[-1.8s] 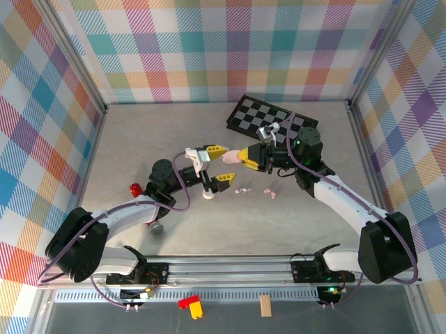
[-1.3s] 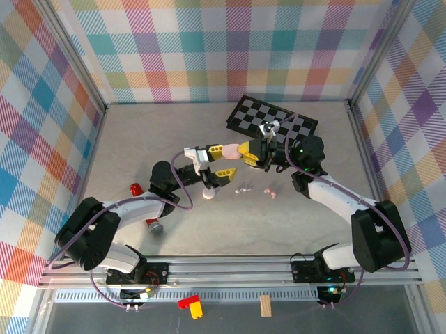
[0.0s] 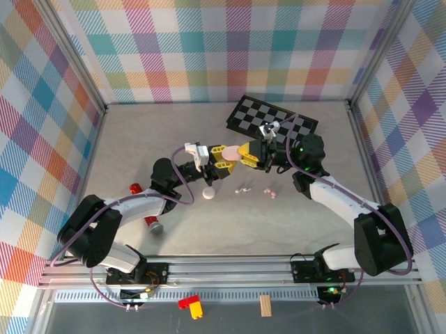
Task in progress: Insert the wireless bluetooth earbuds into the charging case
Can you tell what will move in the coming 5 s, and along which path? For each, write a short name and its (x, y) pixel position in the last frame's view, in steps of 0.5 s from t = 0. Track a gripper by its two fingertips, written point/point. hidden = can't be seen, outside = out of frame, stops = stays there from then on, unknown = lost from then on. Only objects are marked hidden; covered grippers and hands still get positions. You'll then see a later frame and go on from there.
pink oval charging case: (232, 153) (232, 160) (231, 166) stops
robot's left gripper: (233, 152)/(236, 161) (232, 157)/(235, 165) (230, 166)/(233, 174) (230, 169)/(232, 177) (230, 168)/(232, 176) (230, 170)/(232, 178) stops
robot's right gripper: (239, 151)/(238, 155) (246, 148)/(247, 157) (240, 172)/(252, 161) (235, 176)/(249, 161) (235, 168)/(250, 154) (236, 162)/(252, 151) (239, 162)/(256, 153) (272, 163)/(288, 166) (268, 186)/(281, 191) (267, 187)/(276, 190) (268, 192)/(274, 195)

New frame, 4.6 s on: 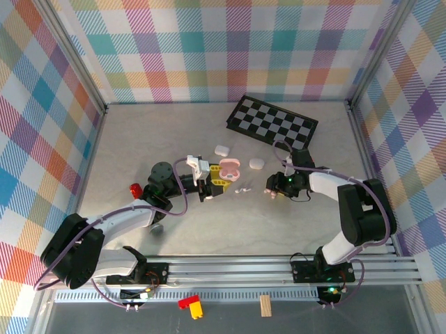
pink earbud: (273, 195) (271, 197) (268, 197) (268, 198) hidden hidden hidden hidden hidden hidden (234, 175)
robot's right gripper: (267, 187)/(275, 190) (268, 193)/(274, 195) (267, 194)/(271, 196) (266, 194)/(269, 196) (269, 196)/(272, 197) (275, 191)/(279, 191) (266, 176)/(269, 176) (244, 176)/(247, 174) (236, 172)/(239, 170) (236, 173)/(239, 171) (233, 176)/(240, 169)

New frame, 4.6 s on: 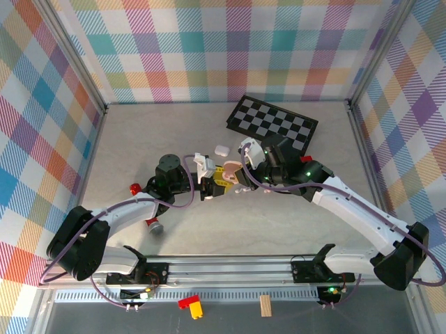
pink oval charging case: (233, 172) (233, 170) (231, 170) (231, 170) (231, 170) (230, 169) (230, 169) (221, 162) (208, 153) stops
pink earbud: hidden (234, 175) (235, 174) (235, 174) (235, 174) (234, 174) (234, 173) (225, 166) (213, 157) stops
robot's left gripper: (230, 175)/(232, 183) (230, 173)/(232, 181) (229, 173)/(230, 181) (228, 173)/(230, 180) (228, 173)/(230, 180) (228, 172)/(230, 180) (228, 172)/(230, 180) (222, 168)/(224, 175) (208, 157)/(211, 164) stops
robot's right gripper: (236, 173)/(239, 171) (234, 176)/(243, 168) (272, 171)/(283, 171) (264, 182)/(273, 186) (263, 185)/(272, 191) (261, 187)/(270, 193) (260, 184)/(267, 189) (259, 174)/(266, 177) (260, 184)/(270, 184) (262, 186)/(267, 186) (256, 185)/(262, 184)

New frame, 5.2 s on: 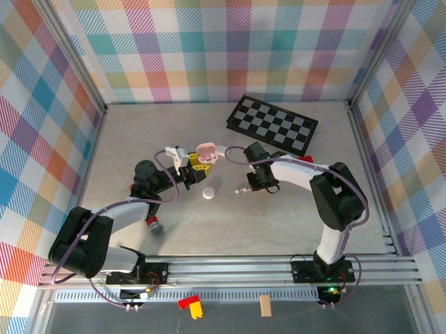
pink oval charging case: (207, 153) (199, 149) (191, 145) (192, 146) (194, 146) (209, 150) (223, 153) (235, 156) (238, 157) stops
pink earbud: (212, 157) (205, 152) (197, 148) (199, 149) (200, 149) (214, 152) (224, 154) hidden hidden hidden hidden
robot's left gripper: (207, 158)/(210, 164) (195, 152)/(200, 158) (191, 150)/(196, 155) (192, 151)/(197, 156) (194, 152)/(199, 157) (208, 155)/(213, 160) (224, 158)/(229, 164) (234, 160)/(239, 167) stops
robot's right gripper: (255, 186)/(262, 183) (257, 187)/(264, 183) (259, 190)/(265, 186) (260, 187)/(263, 185) (257, 184)/(260, 182) (246, 169)/(249, 169) (236, 160)/(239, 160) (233, 160)/(236, 160) (233, 157)/(236, 157) stops

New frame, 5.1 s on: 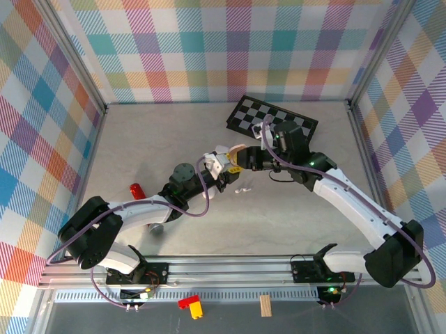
pink oval charging case: (238, 154) (238, 156) (238, 158) (239, 157) (240, 155) (242, 157) (259, 168) (277, 183) (279, 189) stops
robot's left gripper: (237, 159)/(242, 165) (237, 158)/(242, 165) (237, 160)/(242, 167) (237, 159)/(242, 166) (237, 157)/(242, 163) (238, 155)/(243, 162) (228, 151)/(243, 171) (211, 166)/(230, 183) (197, 169)/(218, 180) (193, 178)/(211, 188) (198, 186)/(213, 198)
robot's right gripper: (235, 157)/(241, 157) (232, 146)/(238, 145) (229, 144)/(236, 143) (246, 153)/(255, 153) (243, 153)/(249, 159) (240, 150)/(241, 154) (255, 155)/(256, 158) (278, 179)/(281, 183) (280, 180)/(288, 189) (284, 177)/(295, 187) (284, 178)/(296, 189)

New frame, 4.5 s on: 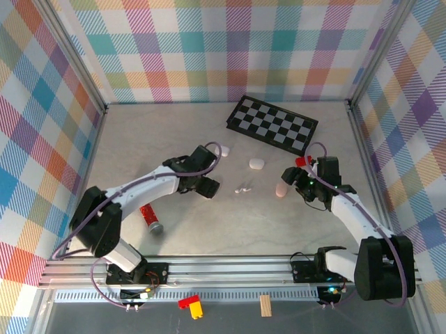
white round charging case: (208, 193) (208, 193) (208, 193) (209, 194) (214, 183) (221, 166) (225, 159) (226, 159) (226, 159) (230, 164) (235, 169)
robot's left gripper: (193, 178)/(211, 188) (198, 186)/(213, 198) (204, 189)/(216, 199) (205, 192)/(213, 199) (208, 176)/(219, 177) (220, 171)/(225, 163) (226, 163)/(229, 154) (226, 162)/(228, 153) (224, 162)/(227, 154) (219, 158)/(226, 147) (216, 158)/(228, 175)
robot's right gripper: (284, 177)/(295, 187) (284, 178)/(295, 189) (284, 180)/(297, 191) (285, 181)/(297, 192) (272, 177)/(286, 180) (241, 182)/(256, 173) (226, 177)/(239, 165) (222, 164)/(231, 156) (221, 161)/(225, 157) (230, 160)/(233, 157) (243, 170)/(245, 167)

